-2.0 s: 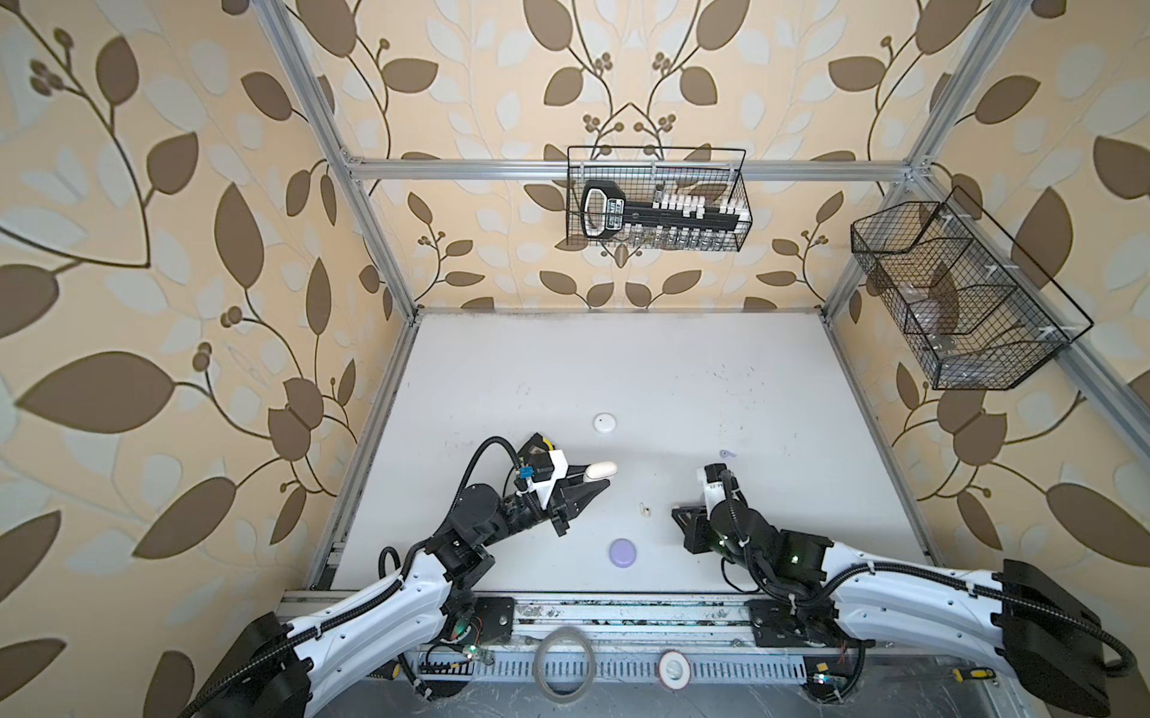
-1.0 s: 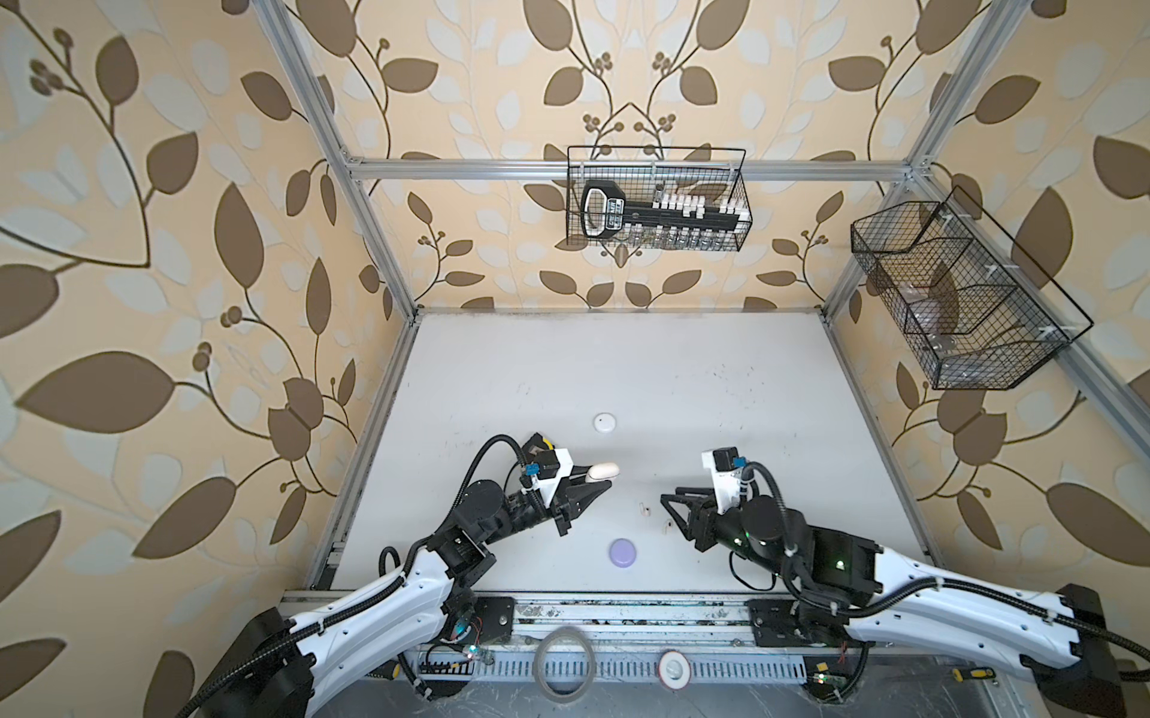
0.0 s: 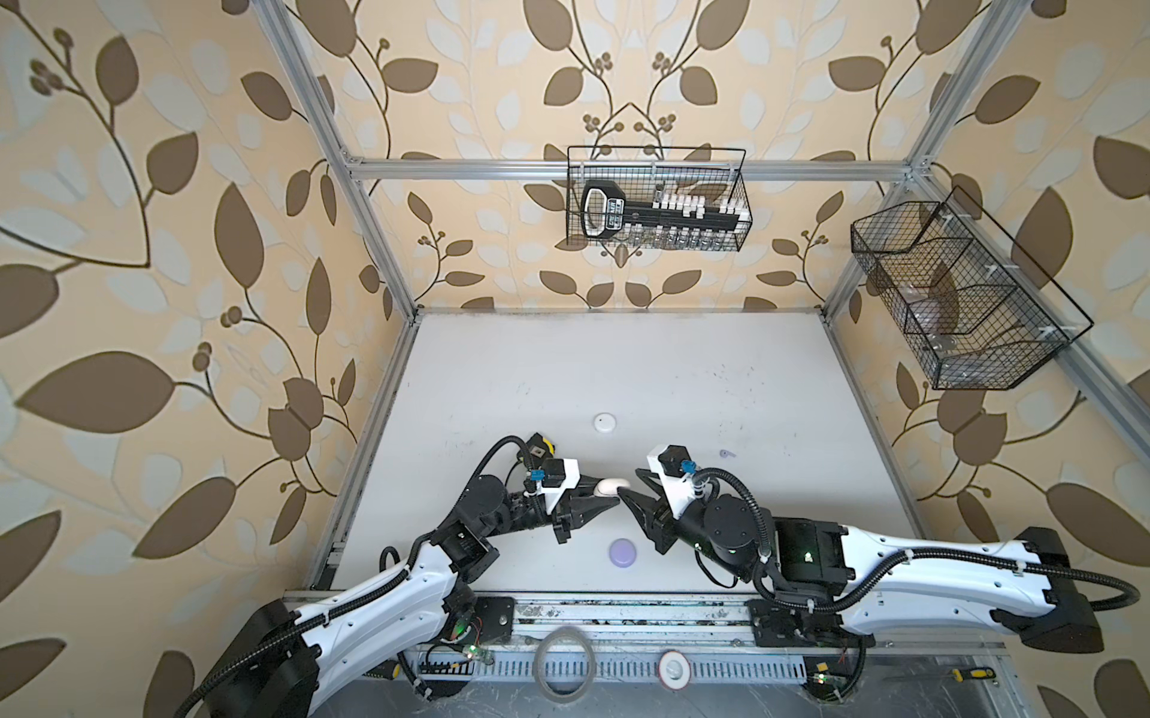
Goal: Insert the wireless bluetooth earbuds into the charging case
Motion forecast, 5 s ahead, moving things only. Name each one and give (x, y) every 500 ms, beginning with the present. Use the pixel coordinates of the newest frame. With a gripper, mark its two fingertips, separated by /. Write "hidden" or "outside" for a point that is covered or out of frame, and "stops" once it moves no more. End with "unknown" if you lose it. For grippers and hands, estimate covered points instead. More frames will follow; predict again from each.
pale pink charging case: (611, 486) (611, 485) (611, 486) (606, 479) (601, 472) stops
robot's right gripper: (620, 489)/(636, 473) (614, 488)/(630, 473) (618, 475)/(632, 463) (665, 460)/(684, 452) (677, 518)/(697, 513) (663, 528)/(686, 520) (656, 529)/(676, 522) (656, 527)/(670, 522) stops

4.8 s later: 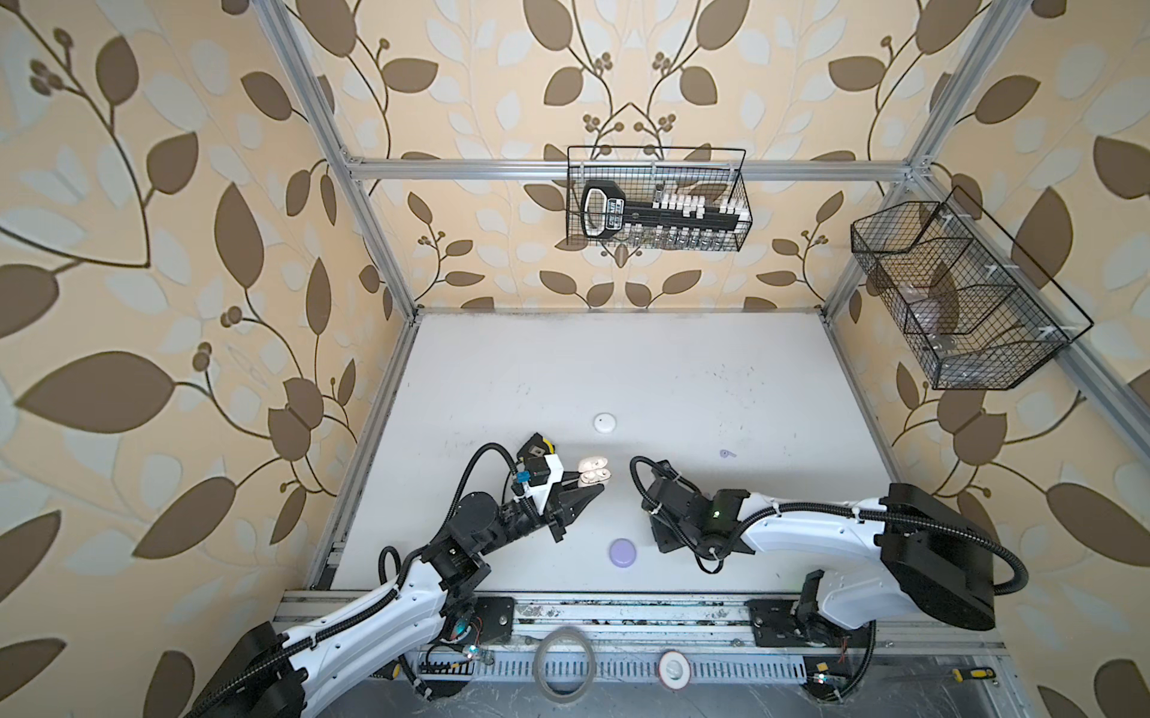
pale pink charging case: (593, 470) (593, 470) (597, 474) (602, 481) (602, 489) (602, 495) (601, 499) stops
pale pink earbud: hidden hidden (643, 481) (624, 472) (620, 478) (618, 483) (617, 487) (615, 488) (611, 490) stops
robot's left gripper: (597, 476)/(601, 484) (597, 476)/(601, 484) (600, 479)/(603, 487) (606, 487)/(609, 497) (607, 492)/(610, 503) (607, 498)/(609, 509) (607, 501)/(609, 513) stops
robot's right gripper: (659, 526)/(668, 524) (665, 527)/(670, 526) (656, 485)/(659, 484) (624, 474)/(627, 472) (618, 479)/(620, 476) (620, 486)/(622, 483) (618, 490)/(620, 486) (615, 492)/(617, 488) stops

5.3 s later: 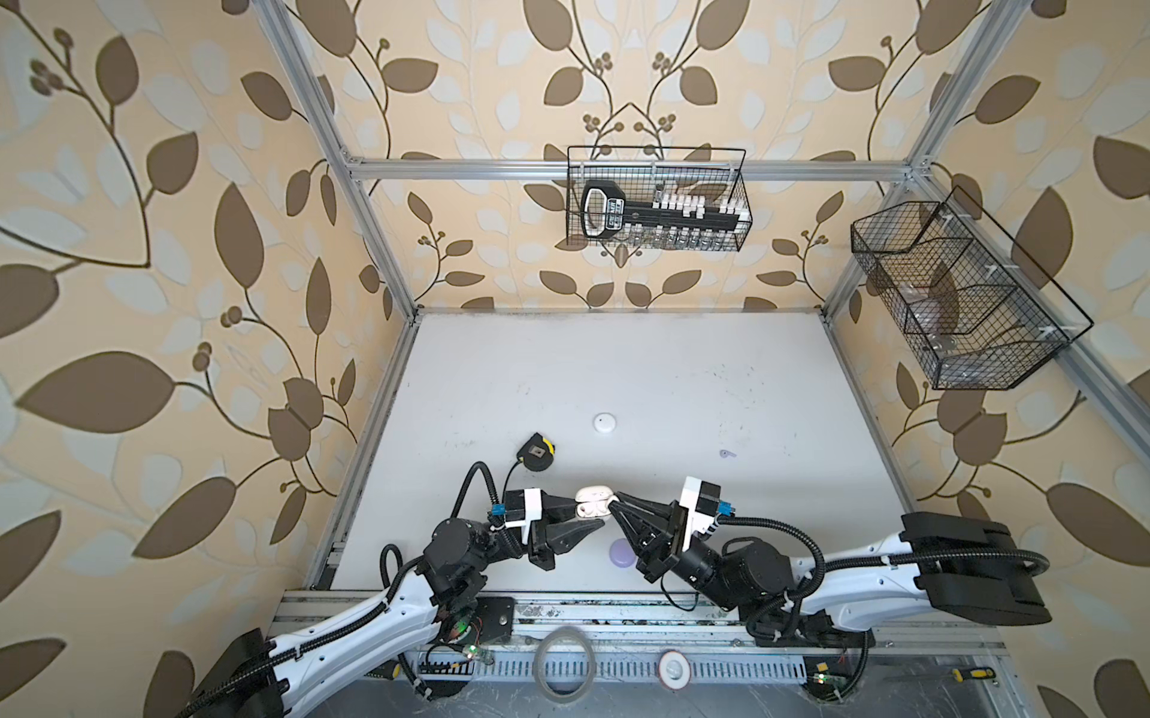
robot's right gripper: (612, 504)/(613, 500) (615, 514)/(622, 499) (650, 481)/(653, 479) (625, 501)/(627, 499) (616, 498)/(617, 498) (617, 502)/(618, 502) (629, 489)/(630, 488) (619, 495)/(620, 494) stops

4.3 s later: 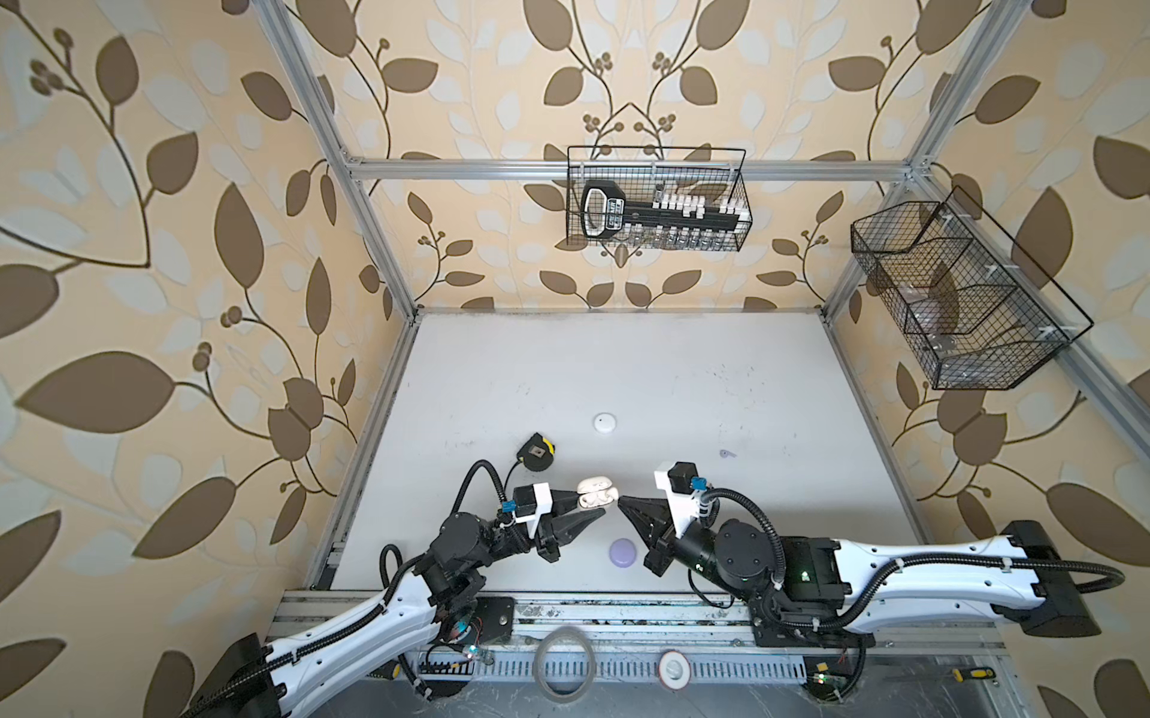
pale pink charging case: (595, 492) (595, 492) (595, 493) (597, 495) (609, 501) (619, 507) (625, 513) (626, 517) (627, 519) (628, 521) (621, 515)
pale pink earbud: (611, 494) (611, 494) (611, 495) (613, 497) (623, 505) (631, 513) (636, 520) (636, 523) (638, 527) (638, 530) hidden
robot's left gripper: (599, 496)/(602, 506) (601, 499)/(603, 510) (601, 499)/(603, 510) (599, 496)/(603, 507) (606, 500)/(609, 511) (620, 513)/(622, 524) (624, 518)/(625, 529) (624, 521)/(625, 532) (627, 525)/(627, 536) (628, 527)/(628, 538) (618, 524)/(619, 534)
robot's right gripper: (620, 502)/(621, 501) (622, 497)/(623, 496) (620, 499)/(621, 498) (613, 506)/(614, 505) (641, 515)/(650, 485) (645, 536)/(646, 508) (645, 528)/(646, 509) (647, 539)/(648, 516) (645, 539)/(645, 519) (643, 536)/(643, 526) (631, 533)/(631, 525)

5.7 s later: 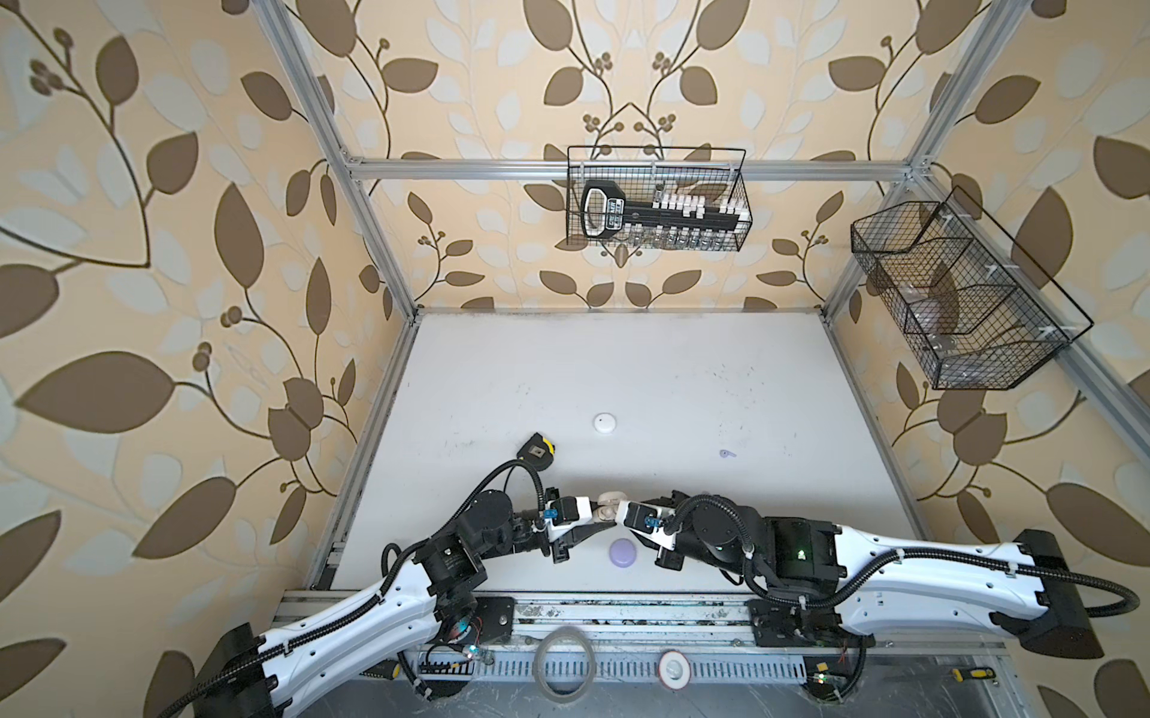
robot's right gripper: (619, 521)/(623, 507) (610, 529)/(619, 502) (633, 518)/(643, 493) (625, 527)/(631, 507) (627, 540)/(633, 516) (623, 534)/(625, 523) (616, 515)/(620, 508) (610, 508)/(615, 502) (598, 525)/(614, 503) (632, 520)/(644, 499) (617, 536)/(624, 518)

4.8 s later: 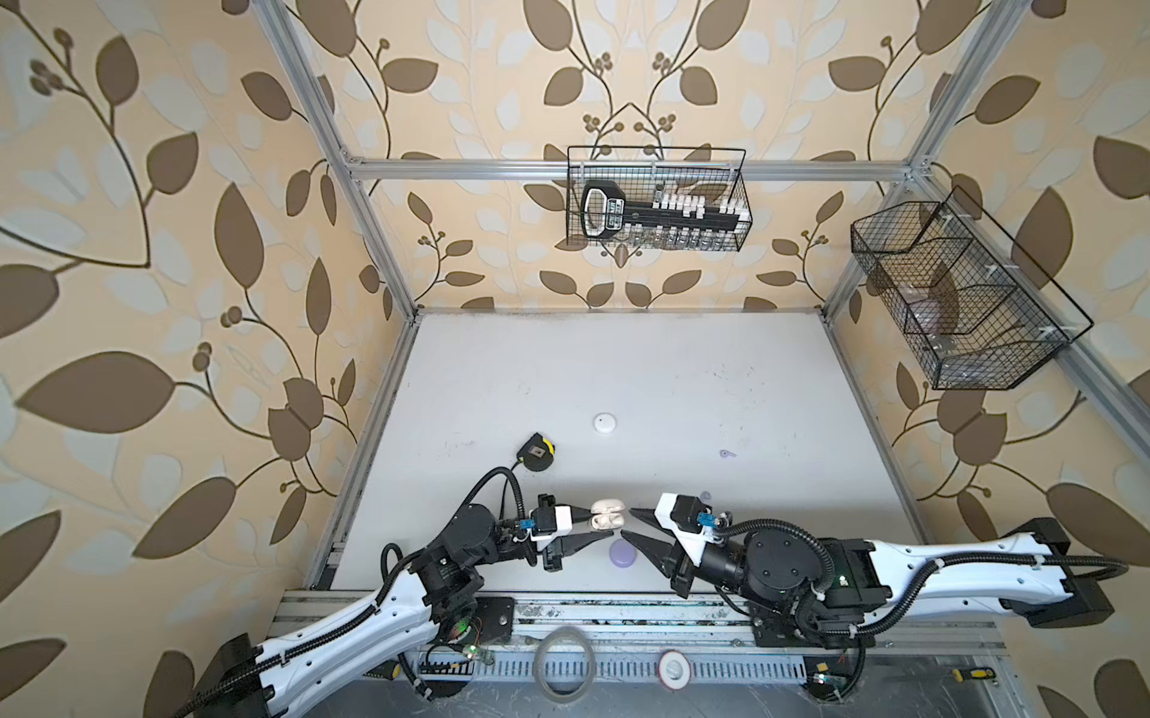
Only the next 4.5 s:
pale pink charging case: (607, 513) (608, 514) (606, 506) (592, 488) (589, 486) (589, 486) (589, 486) (589, 486) (578, 476) (574, 472)
pale pink earbud: (615, 521) hidden (611, 508) (601, 492) (598, 490) (598, 490) (598, 490) (598, 490) (587, 479) (582, 474)
robot's left gripper: (610, 517)/(612, 529) (611, 520)/(612, 531) (609, 514)/(611, 525) (592, 485)/(597, 494) (593, 489)/(598, 499) (593, 490)/(597, 500) (593, 491)/(597, 500) (593, 491)/(597, 500) (582, 478)/(588, 486) (577, 476)/(583, 484)
robot's right gripper: (622, 533)/(630, 514) (612, 532)/(619, 519) (615, 530)/(624, 513) (676, 487)/(687, 484) (648, 523)/(665, 515) (645, 519)/(660, 512) (655, 509)/(670, 504) (632, 488)/(645, 484) (618, 476)/(641, 470) (614, 488)/(639, 479)

